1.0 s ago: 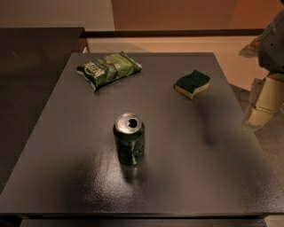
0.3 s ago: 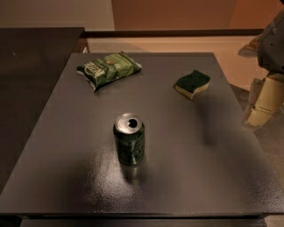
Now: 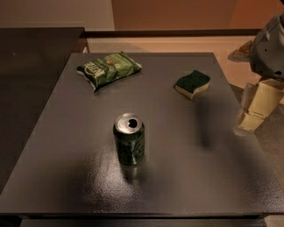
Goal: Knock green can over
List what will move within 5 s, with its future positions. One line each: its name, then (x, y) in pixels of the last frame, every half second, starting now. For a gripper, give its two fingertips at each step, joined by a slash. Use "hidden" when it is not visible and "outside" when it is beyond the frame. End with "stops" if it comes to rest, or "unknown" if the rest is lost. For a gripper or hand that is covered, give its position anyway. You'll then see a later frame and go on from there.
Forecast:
green soda can: (130, 140) (130, 140) (130, 140) (130, 140) (130, 140) (126, 133) (123, 126) (121, 118) (122, 110) (135, 109) (142, 107)
robot gripper: (241, 133)/(229, 58) (214, 144)/(199, 72) (190, 153)/(175, 81) (168, 160)/(154, 89) (145, 167)/(132, 96) (137, 157)/(127, 99) (128, 147)/(122, 103) (124, 137)/(119, 104) (128, 127)/(120, 99) (142, 125)/(136, 100) (149, 122)/(143, 98)

